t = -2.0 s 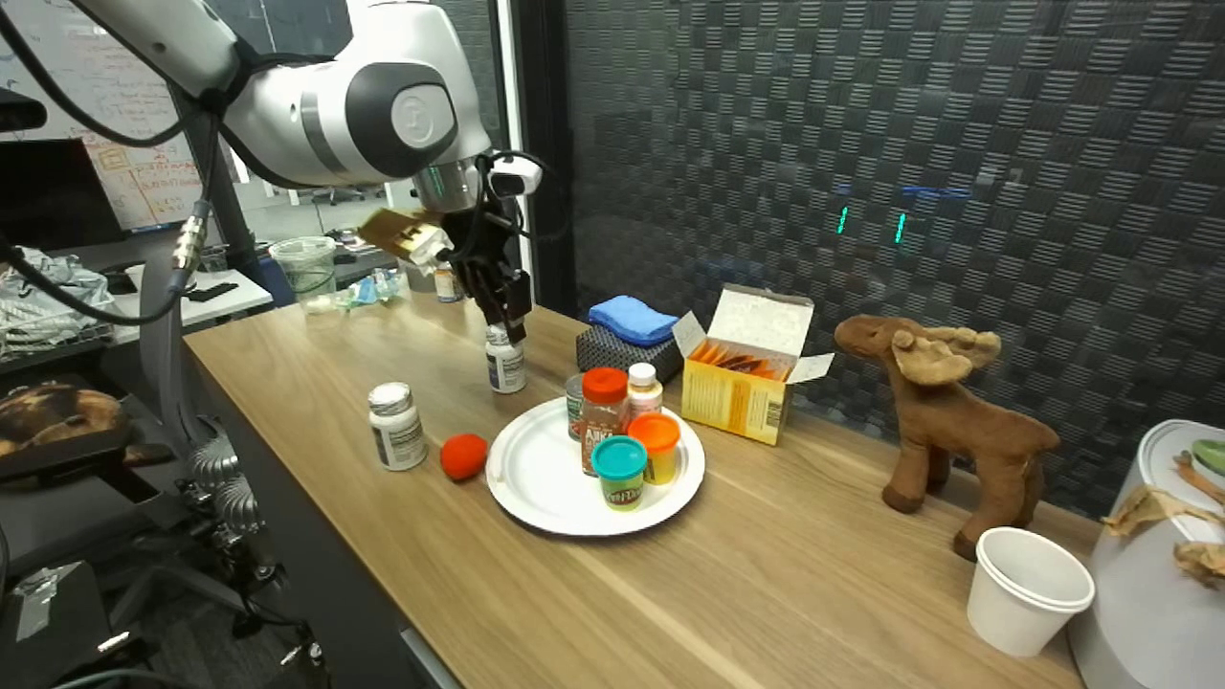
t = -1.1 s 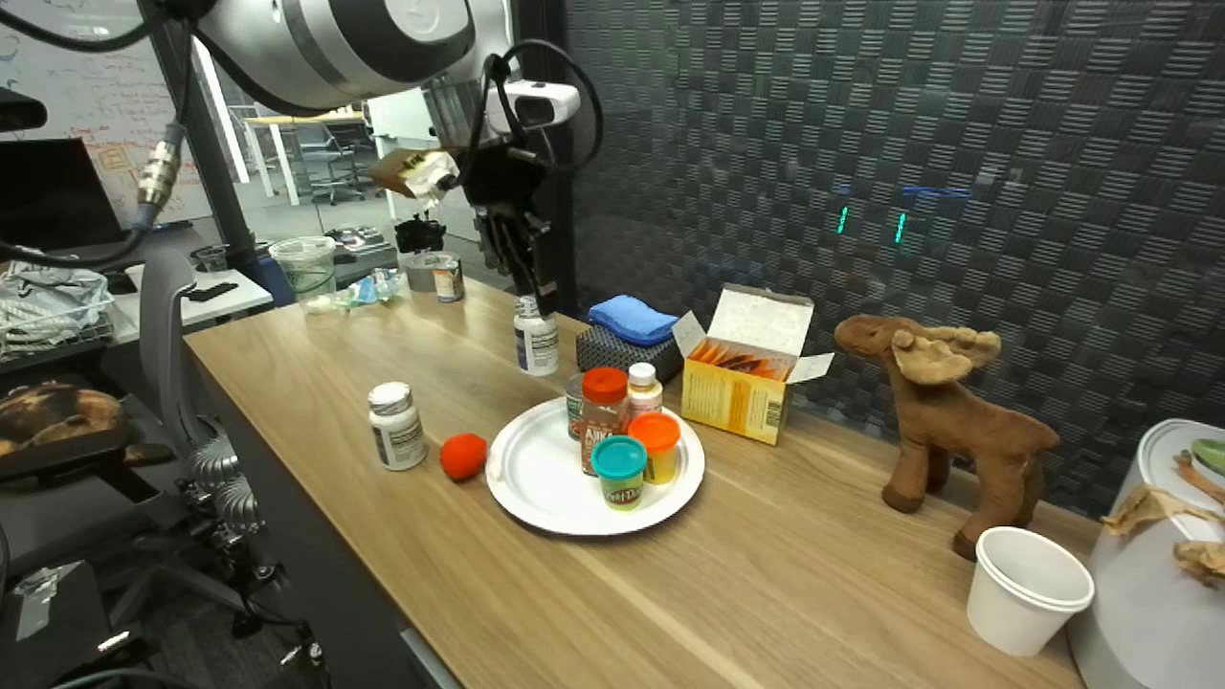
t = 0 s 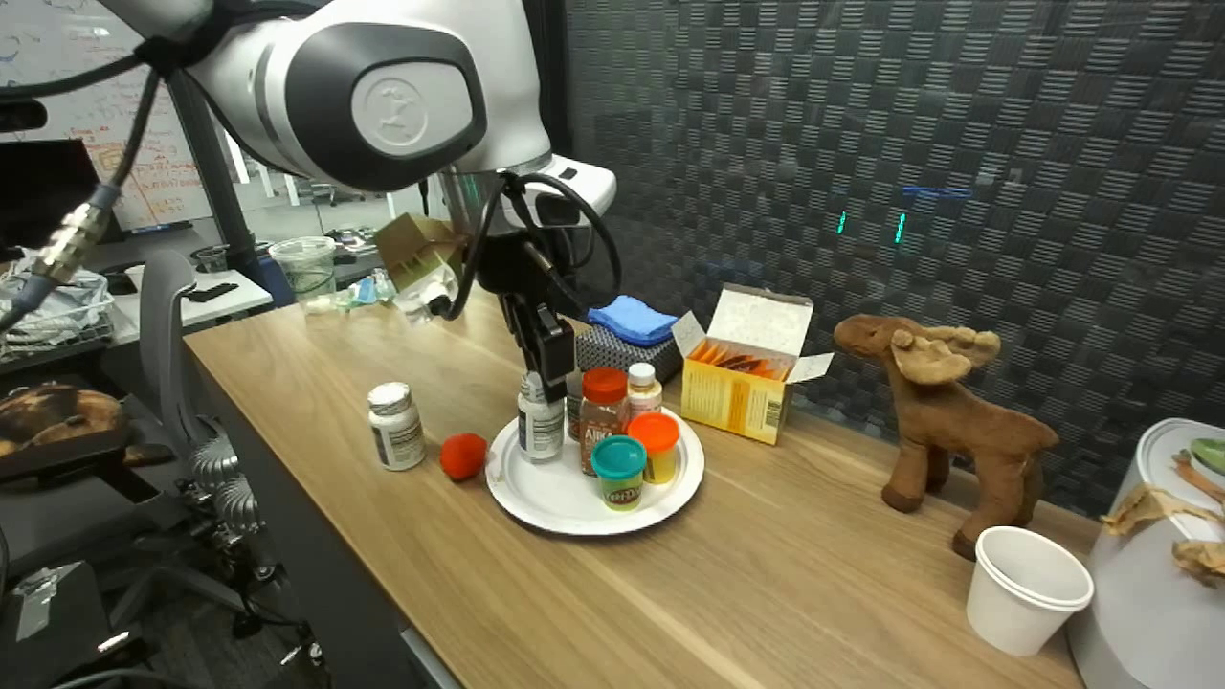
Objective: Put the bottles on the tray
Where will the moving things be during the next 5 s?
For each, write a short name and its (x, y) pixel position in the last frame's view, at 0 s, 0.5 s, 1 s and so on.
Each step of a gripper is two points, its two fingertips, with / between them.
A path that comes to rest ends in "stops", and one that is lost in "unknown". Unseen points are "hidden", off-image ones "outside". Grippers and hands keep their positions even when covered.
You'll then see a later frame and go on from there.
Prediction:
wide white pill bottle: (396, 427) (396, 427) (396, 427) (396, 427) (396, 427) (396, 427) (396, 427) (396, 427) (401, 425) (426, 399) (484, 403)
gripper: (558, 397)/(541, 377) (562, 394)/(545, 373) (569, 402)/(545, 378) (515, 357)/(478, 322) (365, 306)/(332, 278) (362, 350)/(327, 317) (385, 400)/(344, 373) (410, 406)/(368, 384) (407, 410)/(385, 398) (424, 380)/(404, 369) (499, 380)/(482, 361)

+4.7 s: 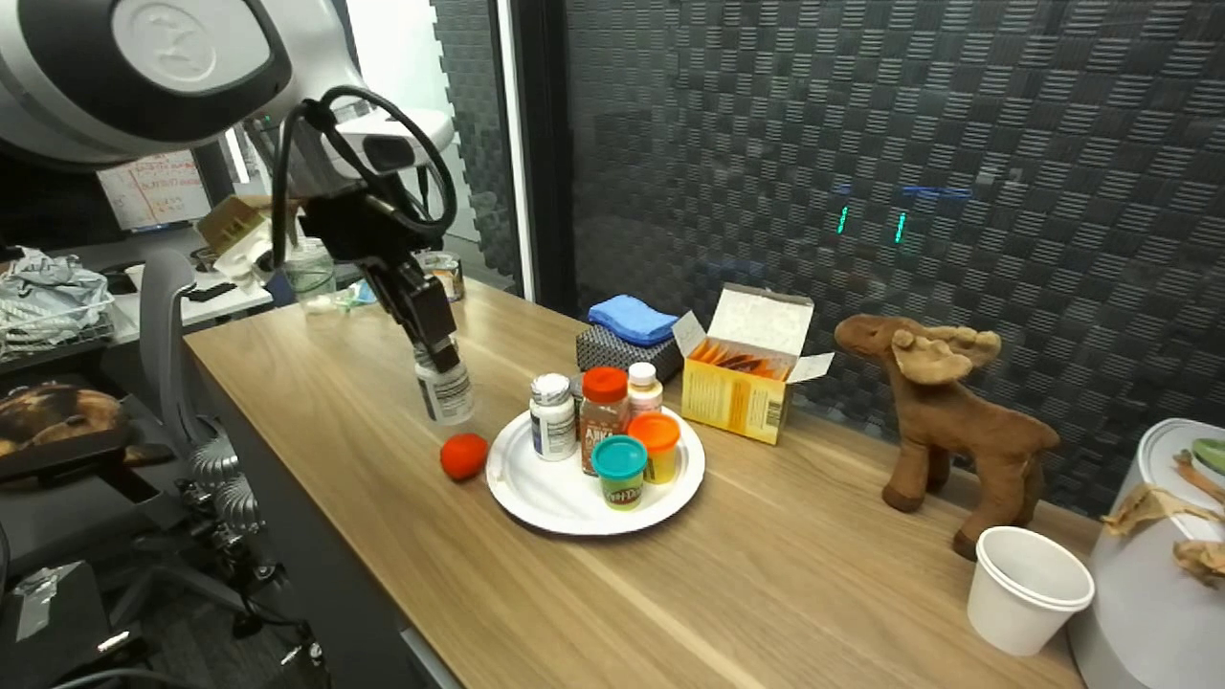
wide white pill bottle: (444, 381) (519, 422) (558, 451) (579, 472) stops
gripper: (449, 365)/(430, 351) (537, 406)/(521, 382) (559, 444)/(547, 414) (584, 469)/(573, 438) (589, 469)/(572, 422) (531, 414)/(505, 366) (432, 399)/(402, 362) (422, 463)/(390, 425) (459, 460)/(426, 422) (481, 467)/(459, 441) (465, 462)/(450, 438)

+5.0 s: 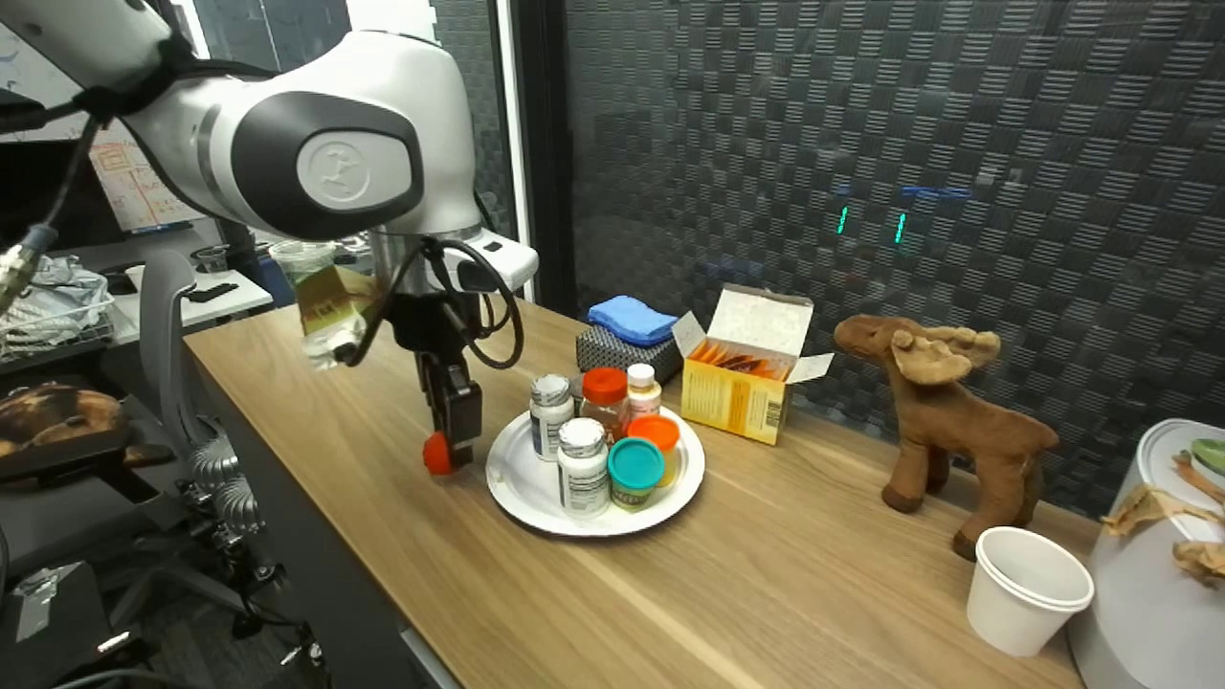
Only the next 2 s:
red toy strawberry: (446, 452) (440, 419) (498, 417) (513, 435) (528, 452)
gripper: (465, 462)/(450, 438) (457, 431)/(446, 405) (514, 422)/(499, 403) (528, 400)/(496, 374) (476, 358)/(433, 340)

